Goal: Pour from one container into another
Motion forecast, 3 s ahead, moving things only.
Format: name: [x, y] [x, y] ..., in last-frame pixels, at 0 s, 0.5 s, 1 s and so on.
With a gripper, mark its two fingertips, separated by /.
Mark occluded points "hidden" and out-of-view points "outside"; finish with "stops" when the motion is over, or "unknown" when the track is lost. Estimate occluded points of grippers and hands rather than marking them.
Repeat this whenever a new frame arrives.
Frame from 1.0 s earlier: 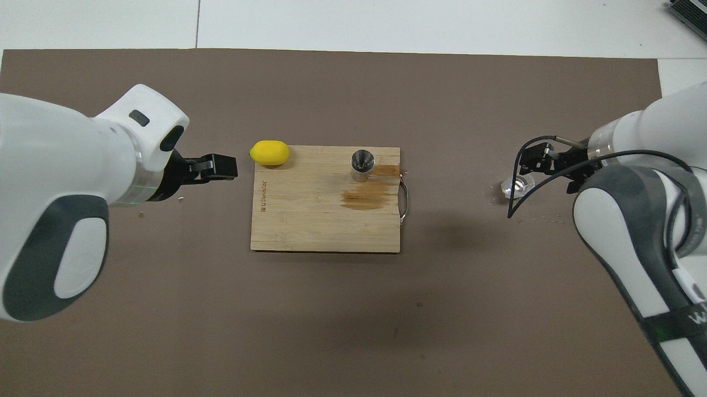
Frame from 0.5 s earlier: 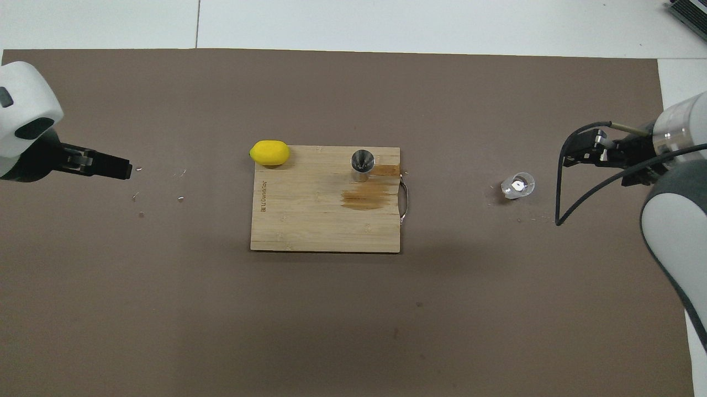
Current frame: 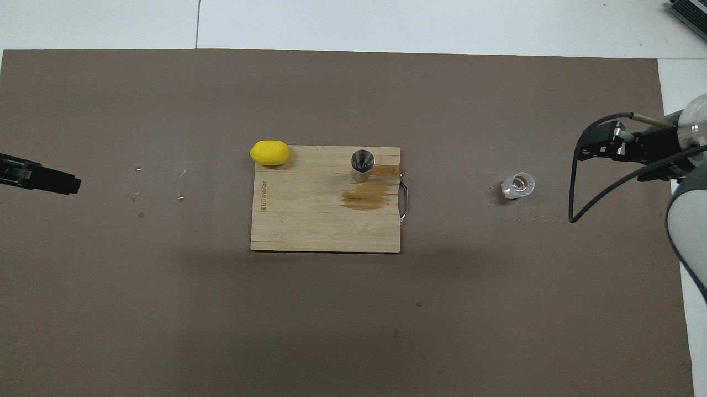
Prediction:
robot's right gripper: [640, 173]/[583, 154] [644, 177]/[587, 158] [646, 184]/[587, 165] [650, 187]/[590, 168] [646, 195]/[586, 179] [635, 196]/[576, 183] unknown

